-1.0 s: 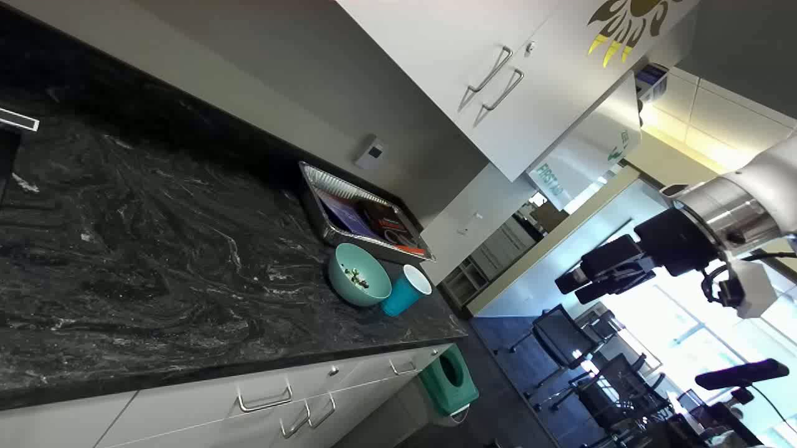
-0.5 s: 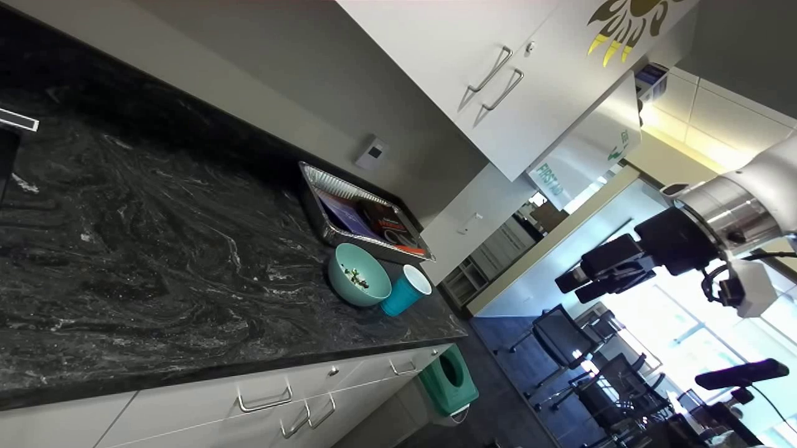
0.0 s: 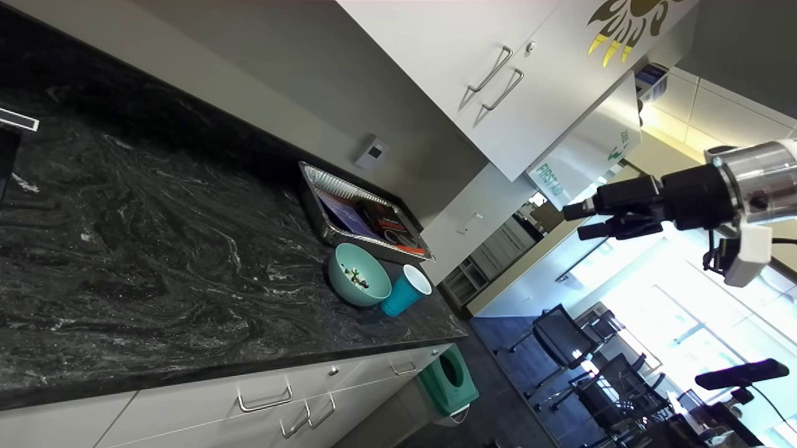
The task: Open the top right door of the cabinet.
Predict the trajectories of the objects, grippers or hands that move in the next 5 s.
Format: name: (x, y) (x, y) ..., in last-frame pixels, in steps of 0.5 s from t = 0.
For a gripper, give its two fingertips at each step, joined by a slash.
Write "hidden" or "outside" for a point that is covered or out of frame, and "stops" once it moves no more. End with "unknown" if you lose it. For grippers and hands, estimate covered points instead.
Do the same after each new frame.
gripper: (578, 231)/(565, 213) (593, 185)/(582, 162) (597, 169)/(585, 145) (580, 134)/(566, 111) (562, 109)/(548, 84) (550, 99)/(535, 74) (546, 99)/(532, 74) (550, 101)/(535, 77) (539, 100)/(524, 76) (536, 99)/(521, 75) (529, 97)/(516, 76)

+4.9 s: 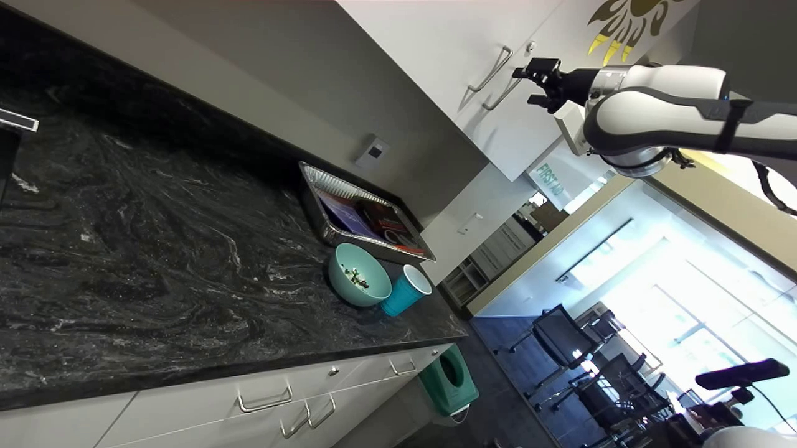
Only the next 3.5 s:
white cabinet door with sun decal: (568, 67) (568, 67) (568, 67) (571, 69) (575, 70) (591, 77) (614, 85) (633, 90)
gripper: (532, 98)/(517, 74) (522, 91)/(516, 80) (518, 85)/(517, 83) (523, 88)/(522, 86) (534, 96)/(532, 94) (555, 115)/(554, 112) (588, 143)/(587, 140) (623, 172)/(617, 156)

